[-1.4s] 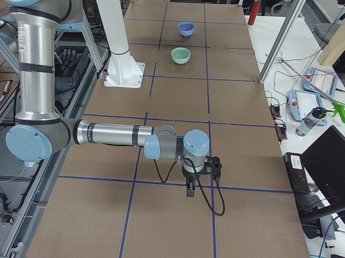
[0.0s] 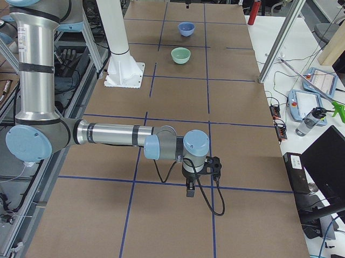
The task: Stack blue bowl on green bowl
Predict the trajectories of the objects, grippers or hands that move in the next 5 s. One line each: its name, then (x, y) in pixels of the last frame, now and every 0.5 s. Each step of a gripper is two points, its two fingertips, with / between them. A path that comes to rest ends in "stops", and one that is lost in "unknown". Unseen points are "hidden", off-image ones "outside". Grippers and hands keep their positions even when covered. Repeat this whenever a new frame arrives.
blue bowl: (187, 29) (187, 29) (187, 27) (188, 24) (188, 24) (184, 36) (181, 47) (180, 50) (180, 52) stops
left gripper: (188, 9)/(188, 7) (186, 19)/(186, 17) (187, 19)/(187, 17) (188, 17)/(188, 16) (188, 18)/(188, 17) (183, 30)/(183, 29) (178, 41)/(178, 40) (178, 43)/(178, 42) (178, 46)/(178, 45) (180, 45)/(180, 43) (184, 41)/(185, 39)

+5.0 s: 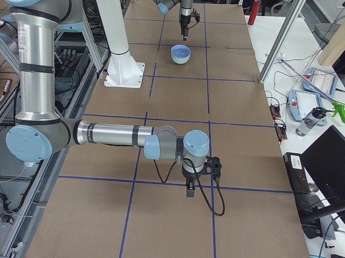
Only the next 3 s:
left gripper: (184, 41)/(185, 39) (188, 26)/(189, 24) (191, 13)/(192, 11) outside outside outside outside

